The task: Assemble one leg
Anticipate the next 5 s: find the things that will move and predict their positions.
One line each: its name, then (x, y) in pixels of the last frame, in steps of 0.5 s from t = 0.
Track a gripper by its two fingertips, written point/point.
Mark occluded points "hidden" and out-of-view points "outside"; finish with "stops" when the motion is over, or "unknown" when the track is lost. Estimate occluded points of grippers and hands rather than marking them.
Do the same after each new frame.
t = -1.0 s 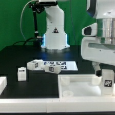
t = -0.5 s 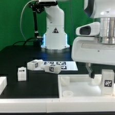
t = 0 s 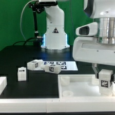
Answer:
white table leg with tags: (106, 82) (106, 82) (107, 83) (107, 83) (107, 83) (107, 83) stops
gripper: (101, 79)/(111, 80) (103, 78)/(110, 80) (112, 79)/(113, 81) (100, 77)/outside (97, 78)/outside (103, 78)/(112, 81) (104, 78)/(108, 82) (107, 78)/(107, 81) (105, 77)/outside (101, 78)/outside (95, 80)/outside

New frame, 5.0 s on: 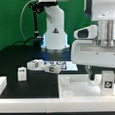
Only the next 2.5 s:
gripper: (95, 80)/outside (102, 80)/(111, 82) (103, 80)/(107, 83) (105, 80)/(104, 83) (101, 78)/(109, 85) (100, 76)/(114, 83)

